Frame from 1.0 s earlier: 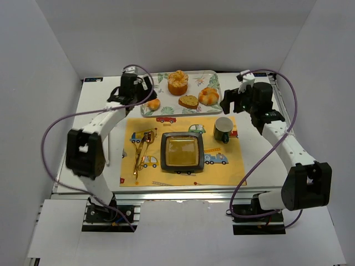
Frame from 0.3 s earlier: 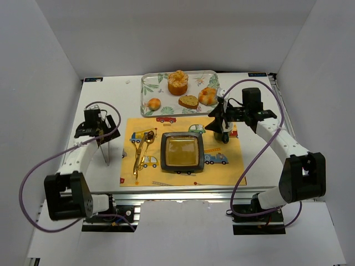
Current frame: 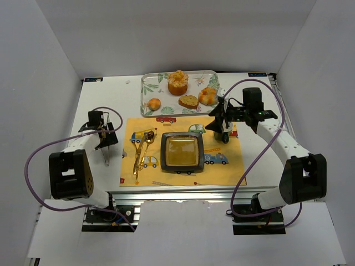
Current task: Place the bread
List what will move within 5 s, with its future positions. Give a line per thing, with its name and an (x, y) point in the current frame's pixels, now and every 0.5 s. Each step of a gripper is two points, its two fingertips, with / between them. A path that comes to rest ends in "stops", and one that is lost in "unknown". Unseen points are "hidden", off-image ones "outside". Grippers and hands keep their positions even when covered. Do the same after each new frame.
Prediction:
large round sugared bread: (178, 83) (178, 83) (178, 83) (178, 83) (178, 83) (178, 83) (178, 83) (178, 82) (179, 81) (180, 80) (181, 102)
metal tongs: (106, 140) (110, 133) (120, 118) (150, 96) (156, 96) (154, 91) (158, 92) (162, 93) (164, 91) (164, 89) (158, 113)
robot's left gripper: (98, 148)/(113, 143) (103, 145)/(108, 143) (127, 118)/(129, 118) (152, 103)/(157, 100) (156, 100)/(161, 97) (154, 95)/(159, 91) (158, 97)/(163, 93) (162, 98)/(167, 94) (165, 97)/(167, 96) (165, 93)/(167, 91) (157, 116)/(159, 115)
robot's right gripper: (205, 127)/(208, 115) (206, 126)/(210, 114) (208, 124)/(213, 112) (210, 123)/(215, 111) (212, 123)/(217, 111) (212, 123)/(217, 111) (212, 123)/(217, 111) (212, 123)/(217, 111) (212, 123)/(217, 111) (214, 123)/(219, 110) (214, 120)/(220, 107)

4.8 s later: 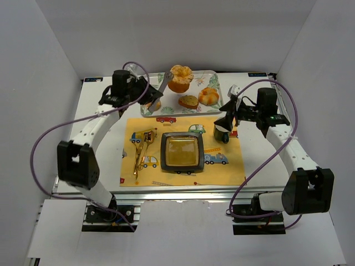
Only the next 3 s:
large round sugared bread: (180, 79) (182, 129) (180, 148) stops
metal tongs: (160, 92) (155, 138) (152, 156) (148, 145) (126, 138) (106, 137) (106, 139)
robot's left gripper: (161, 96)/(163, 95) (153, 148)/(155, 146) (150, 161)/(154, 159) (147, 153)/(153, 150) (121, 127)/(123, 126) (102, 143)/(112, 142) (92, 143)/(108, 139)
robot's right gripper: (214, 122)/(219, 109) (215, 119)/(220, 107) (215, 119)/(220, 107) (214, 119)/(220, 107) (214, 120)/(219, 107) (213, 121)/(220, 107) (215, 114)/(228, 104)

